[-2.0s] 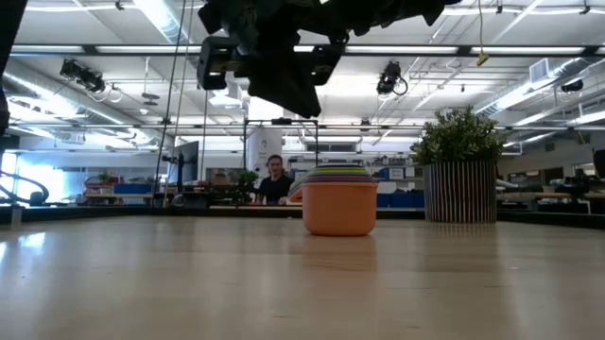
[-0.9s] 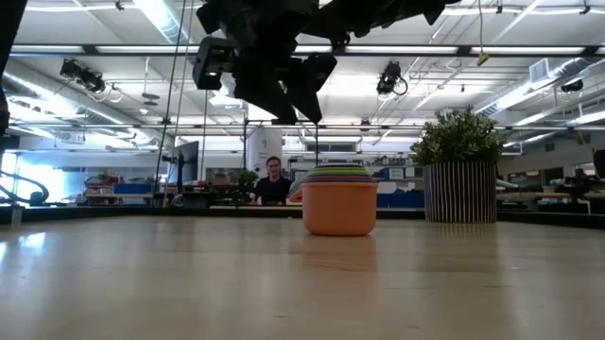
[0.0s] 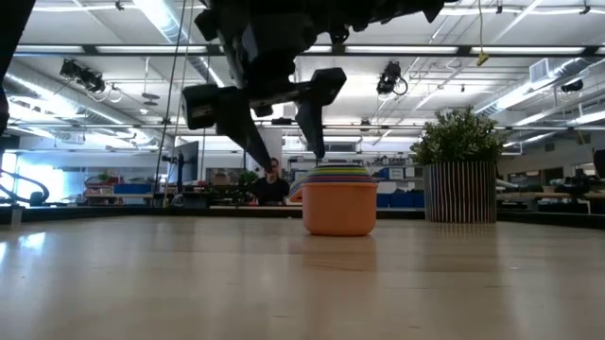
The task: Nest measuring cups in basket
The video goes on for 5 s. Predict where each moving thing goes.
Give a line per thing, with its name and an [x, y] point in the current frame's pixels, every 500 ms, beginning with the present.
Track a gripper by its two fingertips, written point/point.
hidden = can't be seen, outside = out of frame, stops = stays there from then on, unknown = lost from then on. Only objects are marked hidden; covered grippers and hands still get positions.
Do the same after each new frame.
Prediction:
stack of colorful measuring cups: [337, 198] [337, 198] [337, 198] [336, 199] [336, 199] [338, 199] [342, 199] [347, 199] stops
robot's left gripper: [321, 157]/[271, 169] [331, 163]/[284, 179] [336, 183]/[289, 202] [334, 184]/[288, 203] [338, 181]/[292, 202] [343, 193]/[295, 214] [344, 194]/[299, 214] [337, 197]/[306, 211] [334, 199]/[308, 210] [334, 199]/[308, 210] [339, 197]/[314, 208]
robot's right gripper: [299, 11]/[298, 15] [297, 5]/[295, 9] outside/[293, 4] stops

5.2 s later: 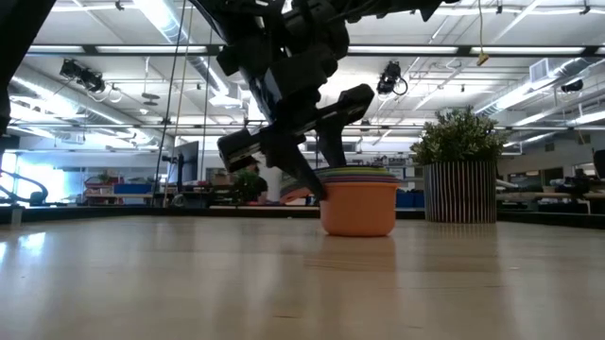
stack of colorful measuring cups: [351, 197] [356, 196] [356, 196] [351, 196] [342, 195] [334, 195] [339, 193] [348, 193] [352, 193] [356, 194] [357, 194]
robot's left gripper: [342, 195]/[319, 205] [355, 190]/[337, 199] [358, 189]/[341, 198] [356, 188]/[339, 196] [343, 181]/[327, 187] [335, 185]/[321, 189] [331, 186]/[326, 188] [331, 186]/[327, 188] [339, 182]/[335, 184] [341, 180]/[335, 185] [339, 175]/[331, 182]

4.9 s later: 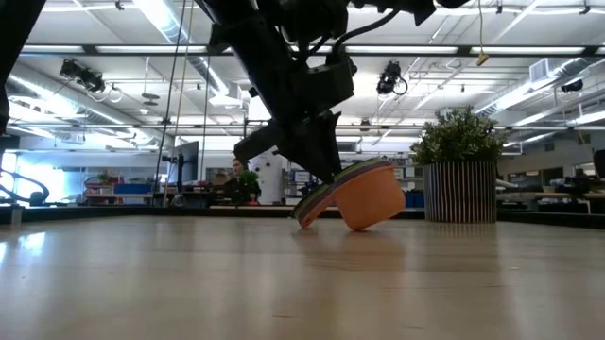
stack of colorful measuring cups: [357, 194] [357, 194] [357, 194] [357, 194] [357, 194] [357, 194] [357, 194] [370, 196] [378, 197] stops
robot's left gripper: [340, 176]/[332, 184] [341, 162]/[333, 170] [320, 138]/[314, 140] [314, 135]/[310, 135] [323, 133]/[318, 133] [351, 116]/[345, 114] [364, 157]/[360, 157] [372, 166]/[368, 166] [368, 132]/[366, 134] [327, 124]/[323, 122] [329, 122]/[324, 121]

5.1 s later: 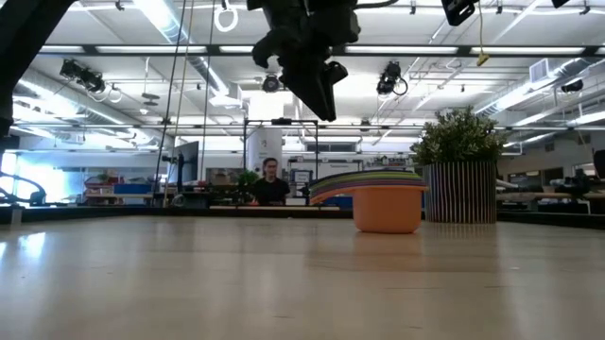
robot's left gripper: [331, 121]/[325, 120] [327, 124]/[325, 121] [326, 96]/[324, 91] [330, 118]/[330, 111] [340, 116]/[341, 109] [343, 116]/[344, 110] [349, 124]/[349, 109] [353, 126]/[354, 106] [351, 128]/[357, 110] [365, 122]/[369, 102] [356, 123]/[342, 108]
robot's right gripper: outside outside outside outside outside outside outside outside outside outside [441, 29]/[438, 37]

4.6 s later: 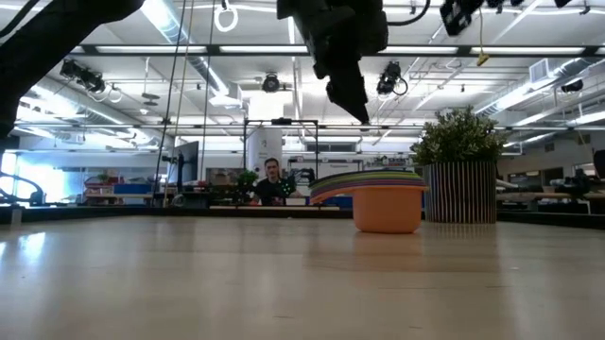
stack of colorful measuring cups: [378, 197] [378, 197] [378, 197] [378, 197] [378, 197] [380, 198] [382, 198] [385, 198] [392, 198] [397, 198] [397, 198]
robot's left gripper: [365, 121]/[364, 102] [356, 123]/[342, 109] [356, 157]/[340, 146] [350, 183]/[337, 174] [353, 194]/[340, 186] [357, 203]/[345, 197] [357, 205]/[345, 199] [358, 205]/[346, 199] [363, 203]/[351, 196] [375, 200]/[367, 195] [374, 201]/[366, 196]
robot's right gripper: outside [449, 32]/[445, 39] [458, 19]/[453, 28] [460, 18]/[455, 27] [461, 19]/[456, 27] [462, 19]/[457, 28] [458, 17]/[453, 25] [448, 6]/[443, 15] outside/[438, 8] stops

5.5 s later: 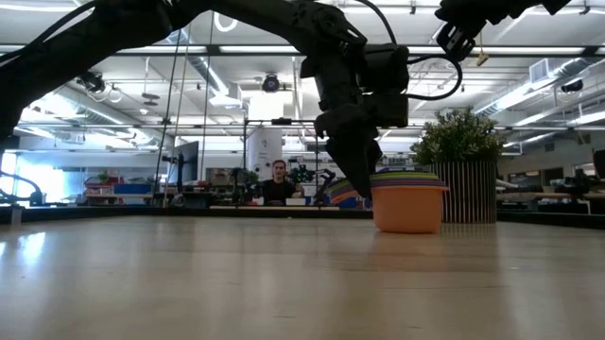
stack of colorful measuring cups: [397, 198] [397, 198] [397, 198] [397, 198] [400, 198] [404, 198] [416, 198] [422, 198] stops
robot's left gripper: [373, 201]/[365, 196] [368, 202]/[361, 197] [370, 202]/[359, 200] [371, 202]/[359, 200] [381, 201]/[366, 202] [381, 201]/[368, 204] [382, 202]/[372, 204] [384, 202]/[374, 204] [384, 203]/[375, 204] [383, 203]/[374, 204] [378, 204]/[369, 205]
robot's right gripper: outside/[438, 8] outside/[438, 8] outside/[434, 1] [468, 43]/[462, 49] [469, 40]/[463, 47] [461, 32]/[456, 40] [462, 32]/[457, 39] [462, 32]/[457, 40] [462, 32]/[457, 40] [461, 33]/[456, 40] [468, 38]/[462, 45]

